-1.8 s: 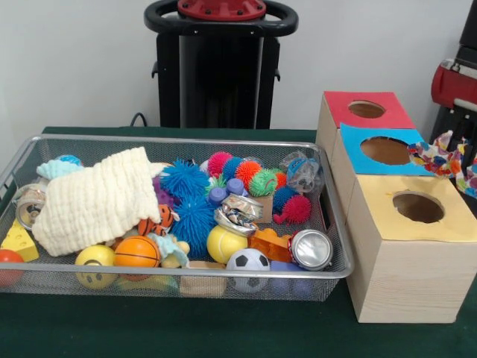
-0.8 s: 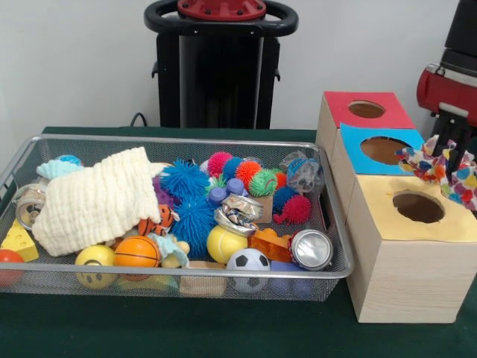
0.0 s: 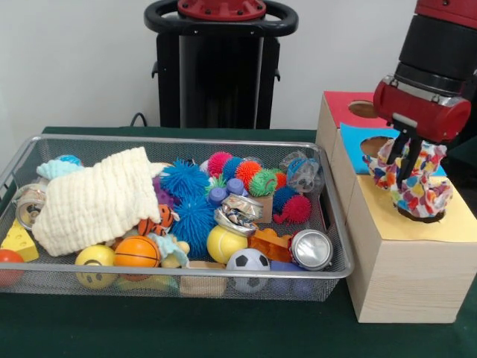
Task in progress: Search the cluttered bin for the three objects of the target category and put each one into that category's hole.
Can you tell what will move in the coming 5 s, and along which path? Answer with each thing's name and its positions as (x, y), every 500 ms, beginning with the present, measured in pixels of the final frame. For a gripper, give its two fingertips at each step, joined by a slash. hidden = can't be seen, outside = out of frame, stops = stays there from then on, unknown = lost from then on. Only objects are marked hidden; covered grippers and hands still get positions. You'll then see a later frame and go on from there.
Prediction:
multicolored polka-dot cloth: (409, 179) (390, 180) (399, 178) (426, 166) (434, 161) (430, 163) (423, 169) (423, 171) (425, 172) (426, 173) (432, 182)
gripper: (384, 178)/(384, 178) (365, 181)/(365, 181) (379, 177)/(379, 177) (407, 163)/(407, 163) (414, 153)/(414, 153) (408, 162)/(408, 162) (400, 172)/(400, 172) (401, 173)/(401, 173) (402, 175)/(402, 175) (403, 176)/(403, 176) (413, 188)/(413, 188)

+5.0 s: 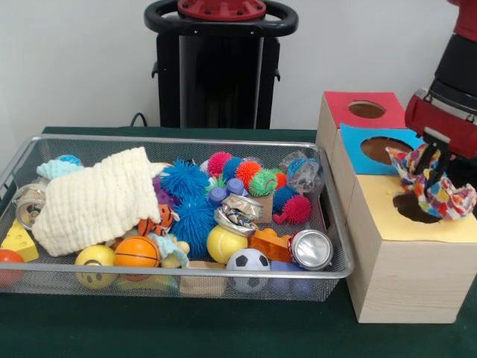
multicolored polka-dot cloth: (432, 182) (437, 203) (434, 168) (444, 154) (440, 155) (430, 164) (423, 170) (420, 174) (414, 180) (408, 186) (412, 187)
gripper: (411, 185)/(411, 185) (416, 207)/(416, 207) (416, 163)/(416, 163) (426, 146)/(426, 146) (422, 149)/(422, 149) (412, 156)/(412, 156) (402, 165)/(402, 165) (399, 169)/(399, 169) (393, 179)/(393, 179) (385, 187)/(385, 187) (391, 189)/(391, 189)

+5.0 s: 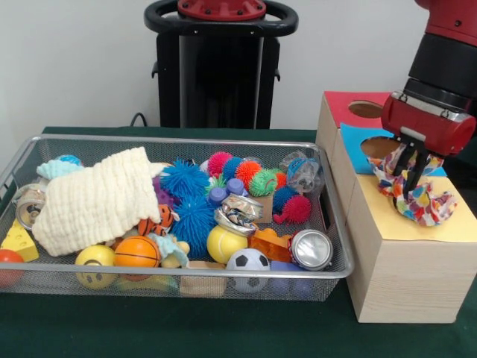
multicolored polka-dot cloth: (412, 187) (440, 187) (474, 186) (470, 190) (469, 200) (468, 187) (470, 137) (473, 79) (471, 82) (466, 92) (461, 98)
gripper: (389, 189)/(389, 189) (405, 187)/(405, 187) (455, 191)/(455, 191) (475, 206)/(475, 206) (466, 226)/(466, 226) (472, 212)/(472, 212) outside outside outside outside (466, 79)/(466, 79)

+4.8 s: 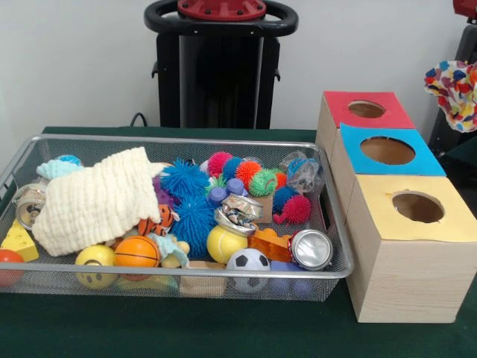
multicolored polka-dot cloth: (463, 95) (458, 102) (452, 111) (438, 129) (418, 154) (395, 183) (391, 193) (405, 191) (424, 188) (428, 192) (427, 202)
gripper: (467, 79)/(467, 79) (459, 83)/(459, 83) (443, 95)/(443, 95) (425, 110)/(425, 110) (403, 137)/(403, 137) (368, 173)/(368, 173) (366, 184)/(366, 184) (386, 182)/(386, 182) (418, 177)/(418, 177) (420, 186)/(420, 186) (410, 214)/(410, 214)

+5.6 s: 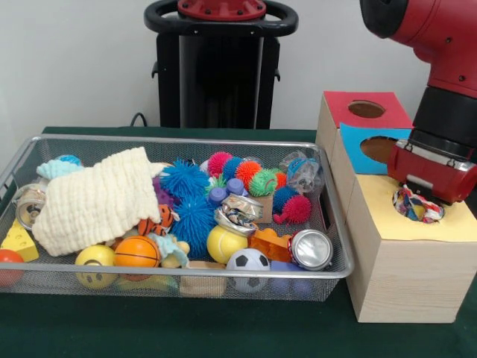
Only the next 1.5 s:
gripper: (399, 235)/(399, 235) (401, 249)/(401, 249) (401, 251)/(398, 249) (401, 251)/(395, 248)

